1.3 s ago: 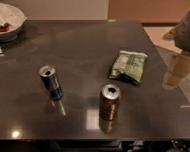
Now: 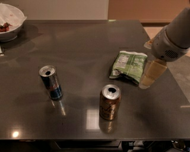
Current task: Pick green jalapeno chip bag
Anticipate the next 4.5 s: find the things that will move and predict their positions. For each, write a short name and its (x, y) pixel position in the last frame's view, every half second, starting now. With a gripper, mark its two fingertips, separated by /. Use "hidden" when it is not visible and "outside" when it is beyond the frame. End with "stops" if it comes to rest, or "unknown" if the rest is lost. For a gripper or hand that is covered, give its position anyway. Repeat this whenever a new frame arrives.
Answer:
green jalapeno chip bag: (129, 66) (129, 66) (129, 66) (129, 66) (129, 66) (129, 64) (129, 62) (130, 60) (131, 54) (130, 48)
robot gripper: (143, 87)/(145, 45) (137, 87)/(139, 49) (131, 88)/(133, 53) (130, 85)/(131, 56) (128, 79)/(127, 65) (130, 73)/(129, 64) (132, 68)/(131, 62) (135, 61)/(134, 59) (137, 50)/(136, 48) (139, 38)/(138, 36)

